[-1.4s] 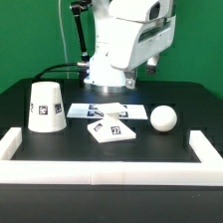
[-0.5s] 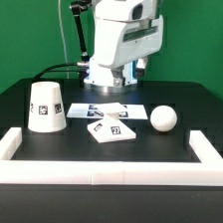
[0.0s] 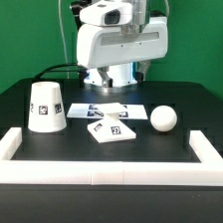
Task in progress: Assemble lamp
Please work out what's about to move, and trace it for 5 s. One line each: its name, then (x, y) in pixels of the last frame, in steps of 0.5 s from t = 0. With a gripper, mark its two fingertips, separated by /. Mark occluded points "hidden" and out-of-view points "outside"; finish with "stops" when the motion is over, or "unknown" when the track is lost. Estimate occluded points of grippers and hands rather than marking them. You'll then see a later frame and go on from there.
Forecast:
white lamp base: (111, 125) (111, 125) (111, 125) (111, 125) (112, 125) (112, 125) (118, 128) (136, 134) (153, 141) (168, 148) (180, 153)
gripper: (110, 87)/(137, 81) (100, 89)/(131, 86) (93, 103)/(123, 99) (95, 114)/(124, 109) (99, 115)/(123, 111) (100, 115)/(122, 111) (104, 116)/(127, 112) (124, 122)/(148, 120) (141, 130)/(169, 128) (156, 138)/(186, 137) (166, 143)/(197, 141)

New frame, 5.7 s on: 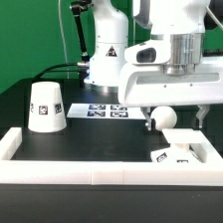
gripper: (156, 132)/(194, 129) (150, 108)/(185, 107) (144, 104)/(178, 103) (139, 102)/(172, 103) (144, 103)/(177, 104) (148, 101)/(181, 103) (145, 101)/(178, 103) (143, 104)/(176, 107) (148, 111)/(180, 113) (148, 116)/(179, 119) (147, 120)/(177, 123)

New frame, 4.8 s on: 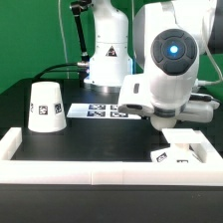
white lamp bulb: (163, 118) (162, 117) (161, 117) (160, 103) (160, 91) (161, 87) (164, 82) (166, 83) (170, 85) (173, 86) (177, 88)
gripper: (147, 119)/(178, 122) (148, 120)/(175, 123) (148, 121)/(173, 123) (146, 110)/(172, 110) (146, 96)/(175, 95) (146, 93)/(176, 90) (147, 88)/(179, 85) (148, 85)/(182, 83) (149, 85)/(182, 83) (151, 84)/(182, 83) (164, 87)/(195, 86)

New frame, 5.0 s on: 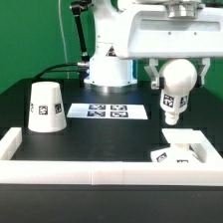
white lamp bulb: (177, 88) (180, 89) (183, 93) (184, 96) (184, 101) (185, 106) stops
gripper: (164, 87)/(195, 86) (165, 88)/(196, 87) (169, 91)/(200, 91) (170, 93)/(201, 93) (170, 99)/(200, 99) (173, 106)/(202, 105) (174, 106)/(203, 106) (171, 106)/(205, 106) (171, 92)/(208, 92) (169, 94)/(205, 94) (174, 100)/(209, 96)

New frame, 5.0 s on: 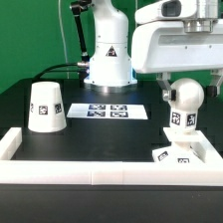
gripper: (174, 100)/(209, 96) (172, 103)/(206, 99) (166, 105)/(199, 100) (168, 104)/(198, 101) (166, 101)/(202, 102) (168, 101)/(201, 105) (175, 98)/(199, 105) (184, 98)/(194, 107) (186, 97)/(196, 108) (178, 98)/(206, 106) (173, 101)/(211, 103)

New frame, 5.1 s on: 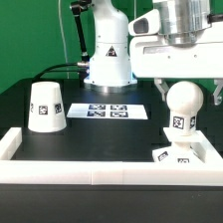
gripper: (172, 101)/(211, 103) (165, 104)/(206, 100) (166, 106)/(202, 99) (179, 109)/(197, 101) (182, 110)/(187, 101) (182, 109)/(186, 102) (176, 109)/(194, 103) (169, 107)/(199, 104) (164, 105)/(199, 104) (164, 104)/(198, 107) (170, 103)/(199, 108)

